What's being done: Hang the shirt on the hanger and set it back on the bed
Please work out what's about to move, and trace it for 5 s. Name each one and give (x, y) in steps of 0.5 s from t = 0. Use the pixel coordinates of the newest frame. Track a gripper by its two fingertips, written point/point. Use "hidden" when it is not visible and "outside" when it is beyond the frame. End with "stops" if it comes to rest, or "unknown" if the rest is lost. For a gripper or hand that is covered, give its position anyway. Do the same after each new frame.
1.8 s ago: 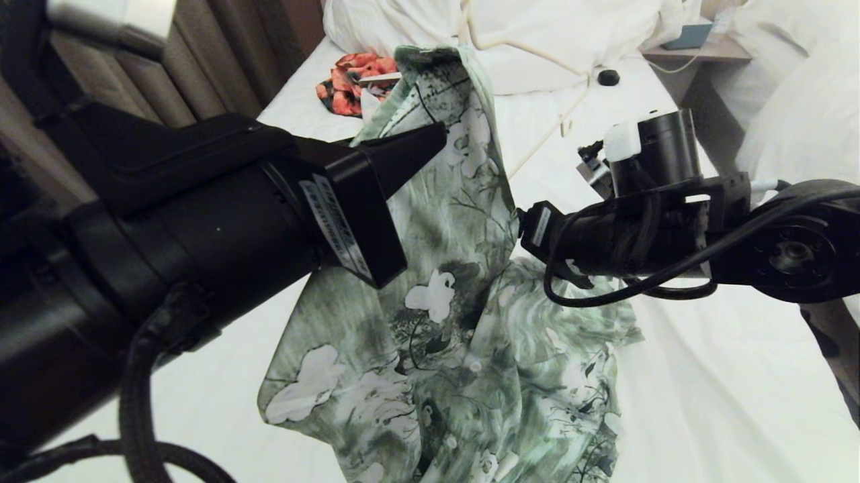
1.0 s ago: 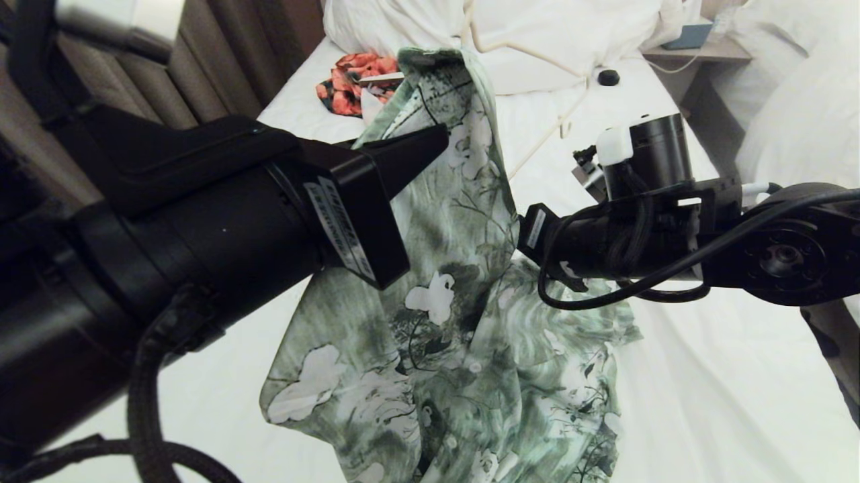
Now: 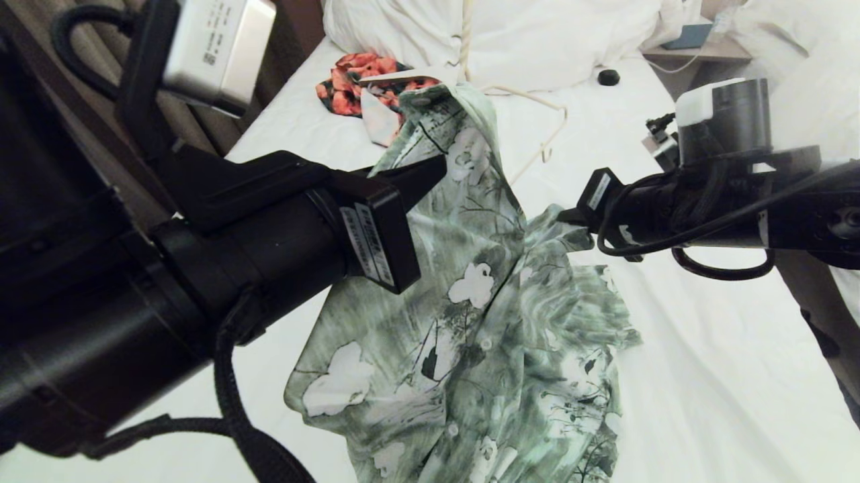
green floral shirt: (460, 333) (471, 352) (484, 370) (502, 376) (511, 376) (517, 376) (524, 376) (509, 373) (472, 367) (472, 369) (498, 377)
cream wire hanger: (460, 145) (471, 191) (483, 234) (499, 256) (508, 261) (523, 256) (537, 251) (520, 240) (467, 222) (464, 230) (495, 255)
robot's left gripper: (437, 165)/(443, 166) (445, 220)/(450, 221) (460, 271)/(465, 274) (468, 312)/(474, 316) (478, 317)/(484, 321) (488, 310)/(494, 314) (502, 313)/(508, 316) (494, 291)/(500, 295) (433, 264)/(439, 266) (419, 282)/(425, 285) (451, 340)/(458, 345)
robot's right gripper: (561, 221)/(562, 222) (573, 216)/(574, 217) (574, 217)/(575, 218) (575, 214)/(576, 214) (572, 203)/(573, 203) (569, 194)/(570, 194) (563, 198)/(564, 198) (581, 207)/(582, 208) (598, 204)/(599, 204) (596, 201)/(597, 201) (597, 197)/(598, 198)

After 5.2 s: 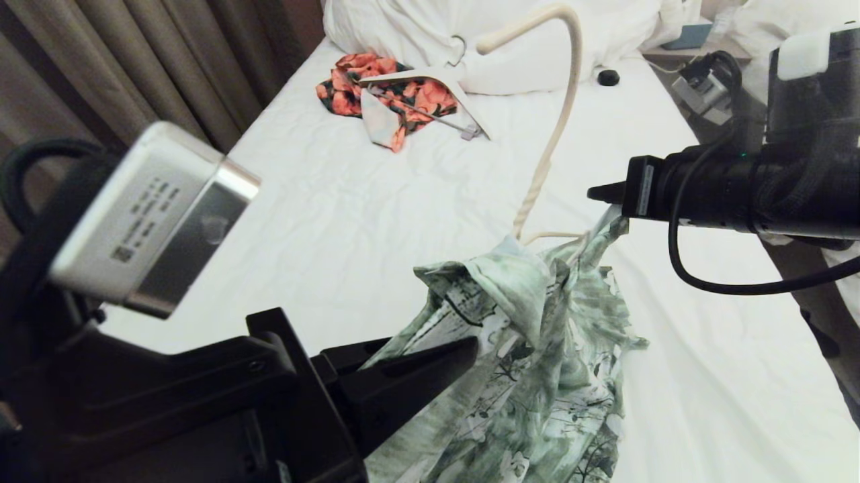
green floral shirt: (508, 380) (538, 352) (573, 325) (567, 338) (543, 362) (543, 370) (573, 374) (608, 369) (661, 370) (677, 382) (699, 386)
cream wire hanger: (507, 266) (564, 262) (595, 254) (590, 265) (547, 270) (575, 329) (640, 359) (694, 368) (719, 348) (719, 342) (752, 349)
robot's left gripper: (462, 345)/(469, 351) (525, 367)/(532, 373) (566, 364)/(574, 370) (560, 394)/(568, 401) (494, 394)/(502, 402) (520, 479)/outside outside outside outside (693, 462)/(706, 472) (697, 414)/(710, 421)
robot's right gripper: (595, 194)/(596, 195) (589, 173)/(590, 173) (601, 166)/(602, 166) (621, 156)/(622, 156) (617, 165)/(618, 165) (611, 166)/(612, 166) (609, 163)/(610, 163) (604, 167)/(606, 167) (614, 187)/(615, 187) (626, 221)/(627, 221) (633, 251)/(634, 250)

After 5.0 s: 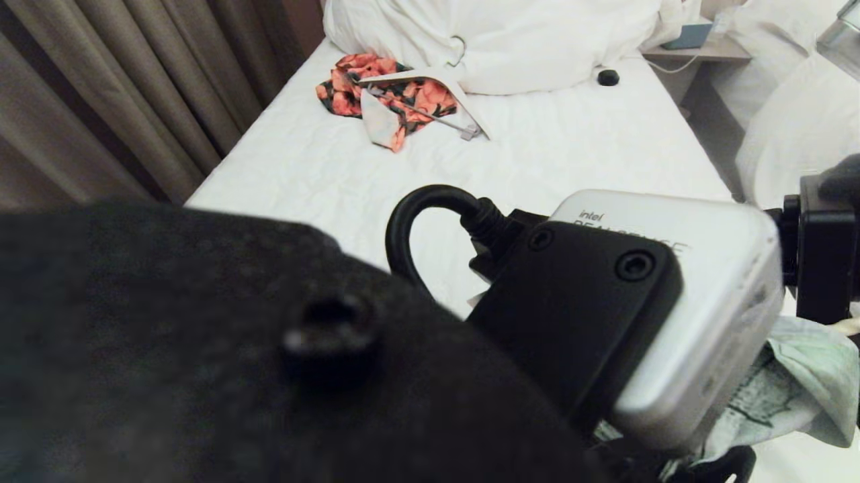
green floral shirt: (699, 386) (655, 361) (653, 352) (632, 338) (603, 328) (546, 325) (489, 319) (432, 295) (419, 292) (406, 289) (403, 290)
cream wire hanger: (752, 349) (702, 309) (705, 306) (666, 271) (608, 236) (554, 190) (503, 145) (467, 107) (456, 98) (446, 89) (443, 87)
robot's left gripper: (697, 414)/(710, 421) (680, 396)/(690, 401) (670, 410)/(680, 416) (617, 370)/(627, 376) (588, 298)/(598, 301) (547, 239)/(556, 241) (497, 174)/(505, 174) (459, 126)/(467, 124) (431, 97)/(439, 94) (429, 96)/(437, 93) (434, 101)/(441, 98)
robot's right gripper: (633, 251)/(634, 250) (652, 257)/(653, 257) (678, 192)/(679, 192) (682, 211)/(683, 210) (700, 273)/(716, 269) (769, 331)/(820, 312) (829, 309)/outside (773, 266)/(833, 272) (645, 255)/(646, 256) (601, 266)/(602, 266) (573, 261)/(611, 292)

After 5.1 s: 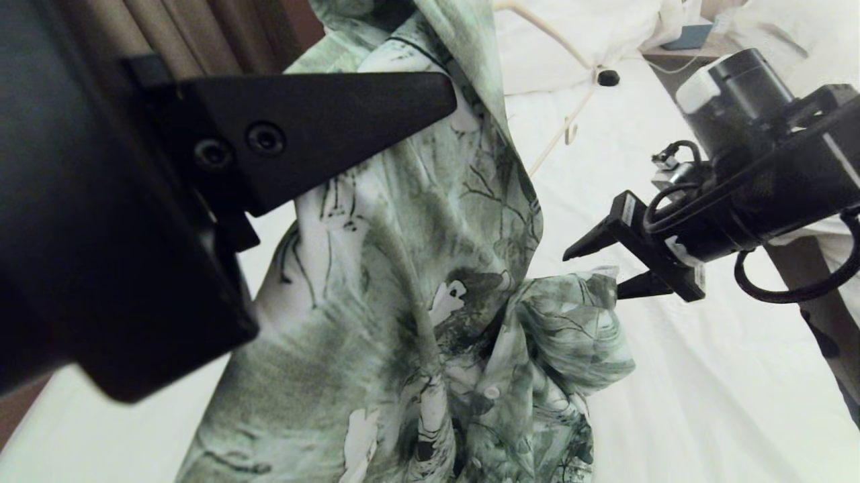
green floral shirt: (403, 290) (390, 282) (386, 283) (363, 275) (361, 274) (356, 274) (359, 277) (375, 283) (431, 283) (465, 284) (438, 275)
cream wire hanger: (443, 87) (430, 73) (427, 74) (407, 54) (404, 52) (403, 50) (420, 54) (442, 68) (508, 127) (545, 155) (517, 128)
robot's left gripper: (432, 100)/(440, 97) (416, 86)/(423, 83) (413, 87)/(420, 84) (387, 58)/(394, 53) (385, 58)/(392, 54) (381, 53)/(388, 49) (387, 53)/(394, 48) (415, 63)/(423, 58) (475, 160)/(485, 159) (536, 228)/(550, 230) (443, 123)/(453, 120)
robot's right gripper: (567, 262)/(607, 296) (533, 264)/(585, 315) (499, 258)/(556, 318) (492, 251)/(550, 315) (495, 233)/(550, 303) (479, 244)/(535, 315) (523, 241)/(545, 271) (560, 232)/(560, 233) (586, 201)/(587, 202) (604, 184)/(605, 185) (608, 181)/(609, 183)

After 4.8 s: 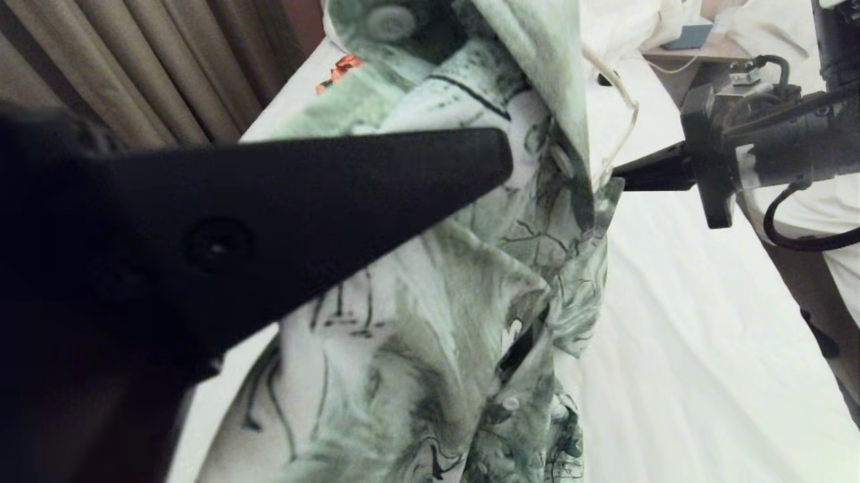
green floral shirt: (430, 275) (451, 275) (484, 278) (551, 284) (583, 270) (607, 257) (606, 247) (613, 235) (640, 213) (630, 184) (585, 174)
cream wire hanger: (511, 121) (527, 139) (558, 164) (616, 205) (645, 216) (668, 231) (662, 232) (654, 209) (682, 166) (684, 140) (638, 134)
robot's left gripper: (478, 156)/(489, 154) (467, 159)/(478, 158) (522, 224)/(535, 226) (577, 290)/(592, 296) (616, 336)/(634, 343) (634, 354)/(651, 362) (643, 365)/(660, 372) (618, 299)/(631, 303) (679, 249)/(694, 250) (752, 227)/(767, 227) (765, 225)/(780, 225)
robot's right gripper: (607, 183)/(608, 184) (616, 174)/(617, 176) (623, 154)/(623, 156) (627, 130)/(628, 131) (602, 116)/(602, 118) (619, 85)/(620, 87) (609, 57)/(609, 60) (653, 95)/(653, 98) (693, 67)/(692, 71) (694, 51)/(692, 55) (761, 141)/(758, 145)

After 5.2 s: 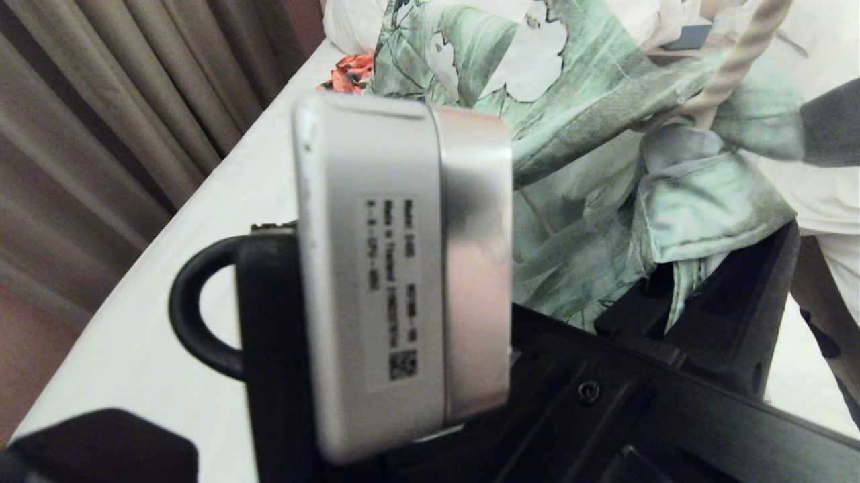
green floral shirt: (564, 174) (550, 154) (537, 150) (563, 170) (551, 208) (559, 235) (563, 252) (557, 243) (554, 237) (550, 232) (546, 227)
cream wire hanger: (618, 134) (591, 100) (585, 91) (606, 118) (632, 181) (643, 212) (651, 231) (644, 218) (639, 210) (633, 202) (627, 195)
robot's left gripper: (764, 223)/(780, 224) (754, 187)/(771, 187) (751, 181)/(767, 181) (753, 209)/(768, 210) (744, 261)/(756, 263) (747, 297)/(758, 300) (748, 308)/(759, 311) (745, 290)/(756, 292) (745, 289)/(757, 291) (742, 292)/(753, 294) (730, 273)/(741, 275)
robot's right gripper: (807, 139)/(803, 142) outside/(858, 143) outside/(851, 158) outside outside (838, 168)/(837, 170) outside outside/(825, 224) outside/(764, 112) outside/(724, 120) (708, 200)/(621, 111)

